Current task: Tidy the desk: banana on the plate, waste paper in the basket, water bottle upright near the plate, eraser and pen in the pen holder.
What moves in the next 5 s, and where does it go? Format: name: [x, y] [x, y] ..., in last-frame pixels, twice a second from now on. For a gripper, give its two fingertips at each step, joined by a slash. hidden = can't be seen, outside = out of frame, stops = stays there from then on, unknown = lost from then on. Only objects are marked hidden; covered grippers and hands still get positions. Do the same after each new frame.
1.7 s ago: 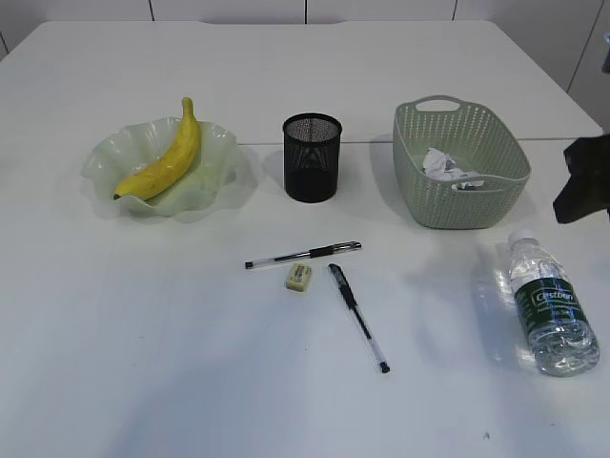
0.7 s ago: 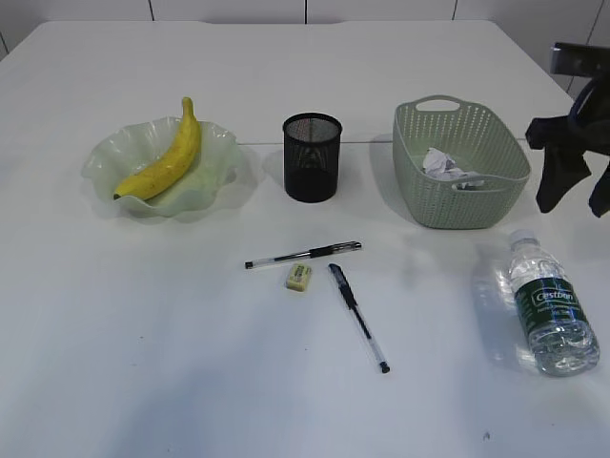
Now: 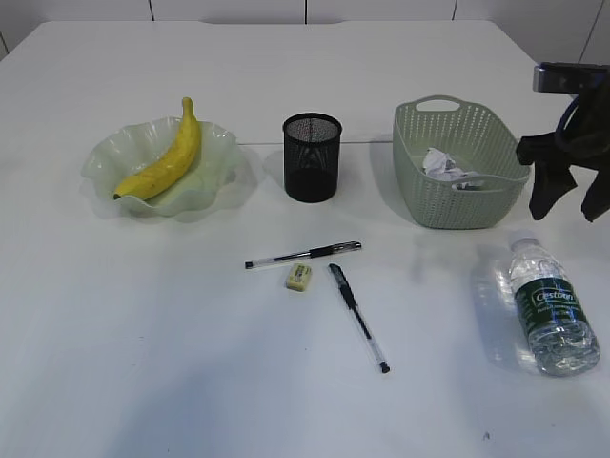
clear water bottle with green label: [550, 305] [550, 305] [550, 305] [549, 305] [548, 305] [546, 305] [547, 305] [549, 307] [549, 297] [541, 246] [499, 182]
robot's right gripper: [536, 214]/[582, 214] [530, 208]/[587, 208] [525, 245]/[586, 245] [515, 265]/[575, 267] [510, 287]/[568, 289] [510, 285]/[562, 288] [516, 285]/[554, 286] [522, 291]/[557, 292] [522, 291]/[556, 293] [524, 241]/[558, 242] [472, 157]/[500, 158]

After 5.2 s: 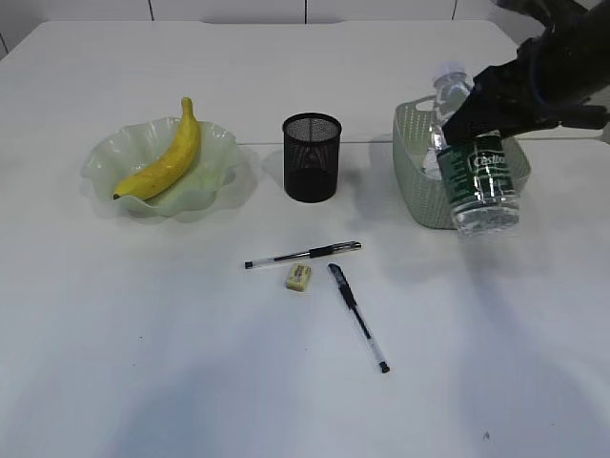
clear water bottle with green label: [474, 155] [425, 106] [397, 67] [386, 29] [380, 11] [381, 14] [381, 17] [382, 23] [381, 34] [342, 21] [321, 13]
robot's left gripper: outside outside outside outside outside [55, 8]/[77, 13] [130, 102]/[145, 108] [184, 100]/[191, 105] [181, 126]/[188, 135] [155, 100]/[159, 115] [151, 115]/[155, 129]
robot's right gripper: [447, 137]/[471, 137] [406, 91]/[425, 96] [379, 51]/[391, 52] outside outside outside outside [369, 0]/outside [370, 14]/[379, 7] [318, 14]/[326, 3] outside

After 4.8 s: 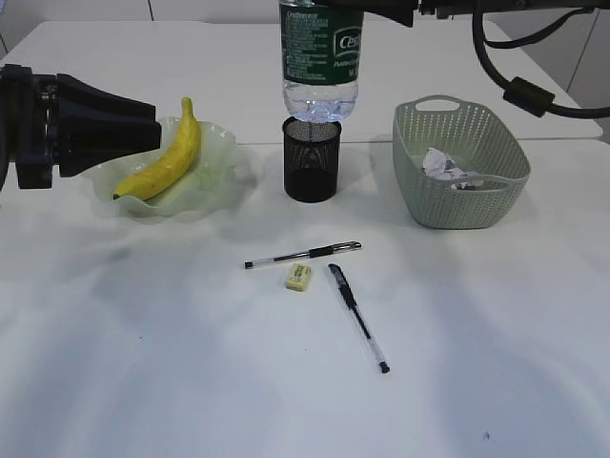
clear water bottle with green label: [321, 13] [319, 13] [307, 18] [307, 18] [306, 18] [305, 19] [305, 19] [305, 19] [305, 16] [302, 12] [296, 13]
robot's left gripper: [151, 115]/[155, 129] [151, 112]/[155, 124] [154, 82]/[170, 100] [219, 106]/[243, 129] [241, 56]/[267, 81] [260, 55]/[287, 82] [274, 21]/[304, 48] [282, 24]/[313, 51] [283, 7]/[314, 34] [288, 6]/[318, 32] [297, 13]/[327, 38]

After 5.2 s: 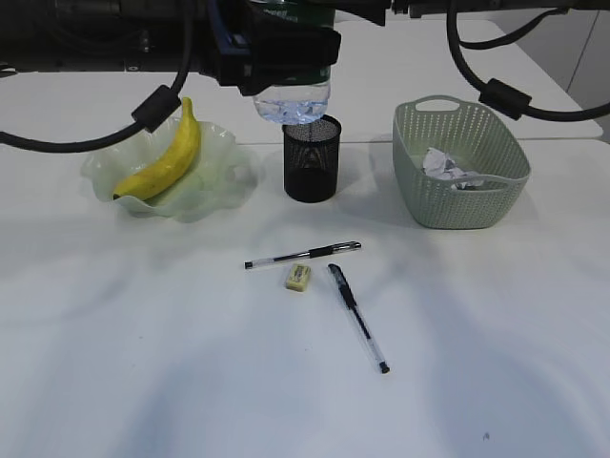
clear water bottle with green label: [295, 13] [294, 13] [294, 13] [294, 13] [293, 14] [292, 15] [292, 15] [276, 13] [260, 11] [236, 6] [218, 3]
robot's left gripper: [298, 14]/[326, 37] [300, 15]/[322, 31] [300, 15]/[322, 31] [301, 15]/[322, 31] [301, 16]/[322, 31] [301, 16]/[321, 31] [299, 18]/[320, 34] [292, 26]/[314, 43] [281, 27]/[303, 45] [243, 14]/[267, 30] [223, 11]/[248, 26]
robot's right gripper: outside outside outside outside outside outside outside outside outside [284, 1]/[309, 1] [342, 0]/outside

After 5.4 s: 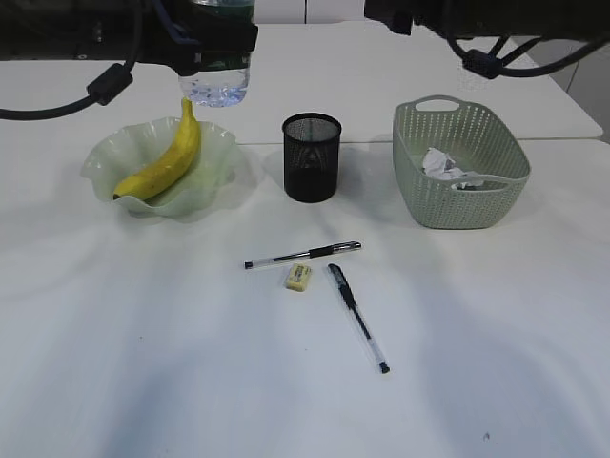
clear water bottle with green label: [218, 3] [218, 3] [218, 3] [194, 11] [143, 22] [124, 46] [128, 81] [121, 112] [106, 142] [119, 181] [128, 203]
robot's left gripper: [223, 11]/[248, 26] [223, 11]/[248, 26] [223, 11]/[247, 25] [204, 21]/[230, 37] [153, 25]/[184, 42] [70, 48]/[107, 59] [151, 100]/[179, 112] [119, 113]/[136, 127] [122, 145]/[136, 161] [137, 192]/[150, 207] [144, 216]/[155, 233]
robot's right gripper: [364, 7]/[407, 10] [411, 32]/[457, 17] [526, 47]/[583, 37] [530, 77]/[580, 69] [530, 91]/[579, 83] [530, 91]/[578, 83] [530, 91]/[578, 83] [529, 91]/[577, 82] [526, 88]/[574, 80] [524, 85]/[572, 77] [522, 83]/[570, 74]

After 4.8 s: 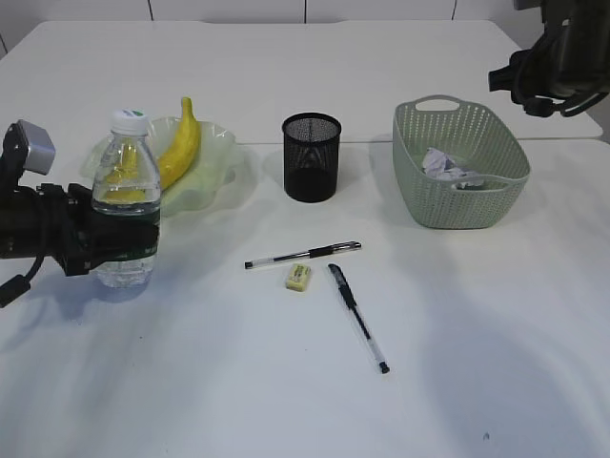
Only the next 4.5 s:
clear water bottle with green label: [127, 203] [132, 202] [137, 202] [139, 206] [139, 207] [138, 208] [140, 205] [145, 207] [149, 209] [151, 207]
robot's left gripper: [142, 210]/[154, 226] [148, 215]/[159, 231] [152, 207]/[163, 223] [153, 210]/[164, 226] [153, 211]/[164, 227] [151, 212]/[163, 228] [156, 205]/[166, 223] [160, 210]/[169, 231] [164, 211]/[172, 232] [170, 217]/[178, 236]
robot's right gripper: [522, 84]/[570, 75] [520, 81]/[567, 71] [513, 80]/[560, 70] [514, 78]/[560, 66] stops

